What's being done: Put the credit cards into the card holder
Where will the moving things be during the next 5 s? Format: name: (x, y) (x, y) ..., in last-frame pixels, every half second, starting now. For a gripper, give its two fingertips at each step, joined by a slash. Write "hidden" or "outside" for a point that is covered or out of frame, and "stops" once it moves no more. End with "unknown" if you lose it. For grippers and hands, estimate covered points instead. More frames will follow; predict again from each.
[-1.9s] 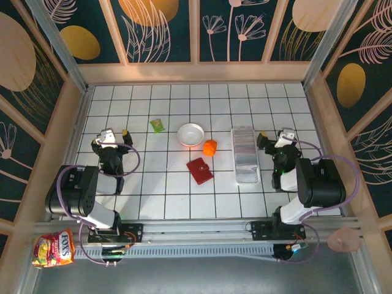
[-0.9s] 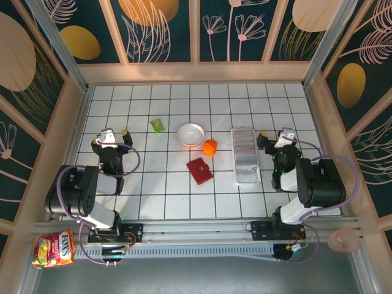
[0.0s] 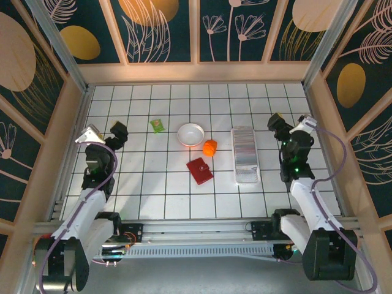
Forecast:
red card holder: (200, 171) (200, 171) (200, 171) (200, 171) (200, 171) (200, 171) (201, 170) (202, 170) (199, 169) (195, 163) (195, 159)
robot's left gripper: (100, 134)/(117, 122) (140, 150)/(151, 143) (170, 167)/(176, 164) (184, 171)/(190, 168) (186, 174)/(193, 171) (190, 174)/(195, 172) (194, 172)/(197, 170) (195, 171)/(198, 169) (196, 170)/(196, 170) (186, 165)/(186, 165) (188, 160)/(188, 160)
robot's right gripper: (278, 114)/(296, 125) (225, 136)/(237, 138) (209, 165)/(210, 165) (209, 168)/(209, 168) (210, 170)/(210, 170) (210, 170)/(210, 170) (211, 172)/(211, 172) (211, 173)/(211, 173) (206, 173)/(211, 173) (207, 157)/(220, 154) (200, 156)/(210, 153)

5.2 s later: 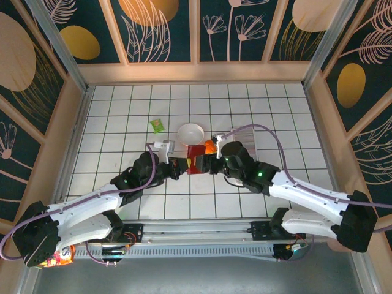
red card holder: (197, 159) (196, 159) (195, 159) (194, 160) (193, 163) (193, 171) (193, 177) (192, 179) (191, 181) stops
robot's left gripper: (189, 160)/(189, 160) (190, 160)/(190, 160) (189, 160)/(189, 160) (188, 160)/(188, 160) (187, 161)/(187, 161) (186, 170)/(186, 170) (187, 177)/(187, 177) (176, 181)/(184, 180) (174, 177)/(188, 175) (178, 176)/(190, 176) (177, 174)/(184, 173)
robot's right gripper: (196, 158)/(207, 156) (195, 160)/(205, 159) (199, 159)/(204, 158) (200, 159)/(200, 159) (211, 163)/(211, 163) (210, 172)/(210, 172) (208, 177)/(208, 177) (206, 182)/(206, 182) (203, 179)/(203, 179) (202, 179)/(202, 179) (205, 178)/(205, 178)

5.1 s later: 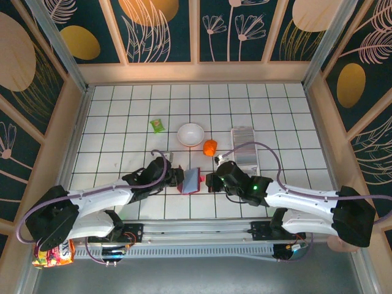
robot's left gripper: (176, 174)/(182, 173) (171, 180)/(175, 179) (171, 181)/(173, 181) (174, 182)/(174, 182) (174, 183)/(175, 183) (173, 181)/(176, 181) (173, 184)/(174, 184) (173, 186)/(173, 186) stops
robot's right gripper: (207, 178)/(207, 178) (215, 180)/(215, 180) (218, 181)/(218, 181) (216, 179)/(222, 179) (197, 185)/(205, 184) (195, 190)/(204, 189) (196, 191)/(204, 190) (190, 189)/(198, 188) (188, 189)/(196, 189) (194, 189)/(204, 189) (193, 191)/(203, 190)

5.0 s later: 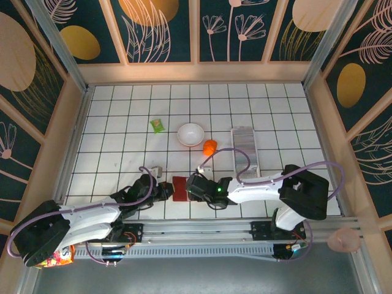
robot's left gripper: (173, 187)/(173, 187) (172, 189)/(172, 189) (172, 189)/(172, 189) (167, 188)/(173, 186) (152, 186)/(159, 183) (146, 185)/(153, 181) (150, 181)/(161, 177) (165, 185)/(175, 183) (172, 188)/(180, 187) (167, 187)/(176, 187) (168, 189)/(172, 189)
robot's right gripper: (193, 191)/(203, 190) (185, 191)/(195, 191) (178, 190)/(188, 191) (174, 190)/(183, 190) (171, 192)/(180, 192) (164, 187)/(171, 188) (171, 161)/(179, 160) (202, 153)/(216, 130) (244, 168)/(245, 144) (247, 169)/(243, 147) (245, 172)/(241, 151)

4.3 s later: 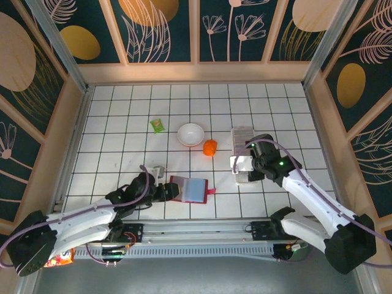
white credit card: hidden hidden hidden hidden hidden hidden hidden hidden hidden (219, 162) (209, 183)
robot's left gripper: (171, 189)/(179, 188) (166, 189)/(174, 188) (168, 191)/(171, 190) (170, 190)/(171, 190) (171, 190)/(172, 190) (170, 190)/(173, 190) (169, 190)/(173, 190) (165, 191)/(172, 190) (169, 193)/(172, 193) (174, 193)/(175, 192) (168, 186)/(173, 186)
robot's right gripper: (249, 170)/(248, 148) (247, 173)/(242, 152) (244, 171)/(240, 152) (245, 168)/(242, 159) (245, 167)/(244, 162) (245, 166)/(244, 162) (245, 165)/(245, 163) (245, 166)/(245, 166) (240, 161)/(240, 161) (223, 153)/(223, 153) (208, 179)/(208, 179)

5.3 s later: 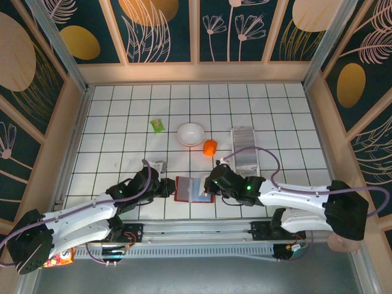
white credit card: (205, 186) (200, 188) (195, 189) (194, 190) stops
robot's left gripper: (175, 184)/(175, 184) (179, 187)/(179, 187) (176, 192)/(176, 192) stops
robot's right gripper: (207, 183)/(207, 183) (201, 182)/(201, 182) (198, 187)/(198, 187) stops

